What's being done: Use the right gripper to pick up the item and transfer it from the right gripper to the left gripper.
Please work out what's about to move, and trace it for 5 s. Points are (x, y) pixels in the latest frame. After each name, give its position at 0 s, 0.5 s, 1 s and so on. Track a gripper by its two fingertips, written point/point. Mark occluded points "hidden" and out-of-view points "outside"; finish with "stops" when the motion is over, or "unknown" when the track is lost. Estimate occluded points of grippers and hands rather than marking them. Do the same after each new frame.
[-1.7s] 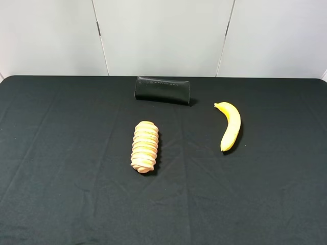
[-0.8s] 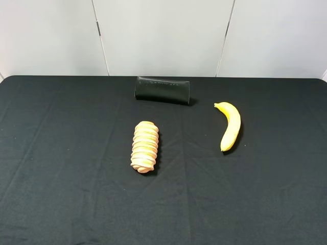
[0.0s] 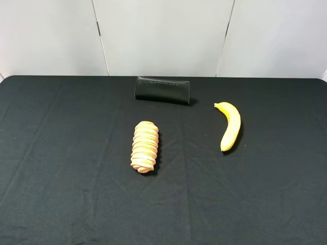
yellow banana: (231, 125) (231, 125) (231, 125) (231, 125) (231, 125) (231, 125) (231, 125) (230, 126) (229, 126) (227, 125) (228, 112)
right gripper: outside outside outside (252, 122)/(297, 117) (229, 115)/(268, 115) (219, 119)/(256, 121) (218, 127)/(251, 128) (222, 133)/(248, 133) (227, 139)/(246, 137) (229, 142)/(243, 139) (230, 130)/(246, 128)

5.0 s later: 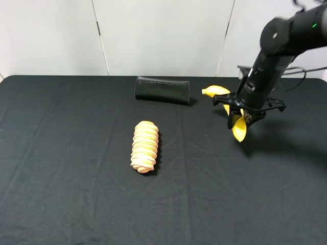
yellow banana: (229, 109) (237, 100) (244, 91) (223, 102) (190, 121) (182, 125) (174, 110) (167, 100) stops
left gripper: outside outside outside outside outside outside outside (51, 118)/(19, 76) (108, 127)/(81, 81) (144, 131)/(121, 88) (145, 117)/(132, 93)
right gripper: (230, 128)/(246, 126) (241, 120)/(257, 115) (251, 111)/(267, 105) (237, 123)/(249, 113) (211, 147)/(223, 133) (206, 153)/(217, 137) (199, 136)/(210, 121) (192, 125)/(204, 110) (189, 125)/(201, 110) stops

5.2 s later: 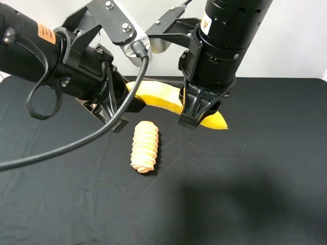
yellow banana: (167, 101) (167, 101) (167, 101) (167, 102) (167, 102) (167, 102) (167, 102) (167, 102) (167, 102) (147, 84) (117, 59)
left gripper: (143, 107)/(136, 95) (143, 107)/(136, 95) (143, 107)/(136, 95) (143, 107)/(136, 95) (143, 107)/(136, 95) (143, 107)/(136, 95) (143, 107)/(136, 95) (143, 107)/(136, 95) (143, 107)/(136, 95) (124, 91)/(118, 79) (97, 67)/(92, 56)
right gripper: (187, 126)/(199, 111) (186, 127)/(201, 109) (185, 132)/(205, 105) (204, 139)/(227, 106) (233, 146)/(256, 111) outside outside outside outside outside outside

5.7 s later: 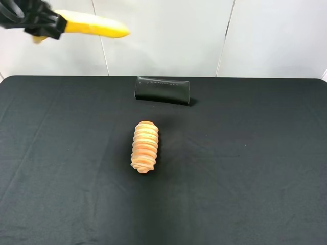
yellow banana: (78, 24) (69, 67) (76, 101) (77, 113) (69, 129) stops
left gripper: (60, 35)/(57, 24) (55, 72)/(51, 64) (63, 108)/(58, 101) (63, 121)/(58, 114) (67, 118)/(40, 103) (35, 92)/(18, 80) (8, 69)/(0, 61) outside outside outside outside

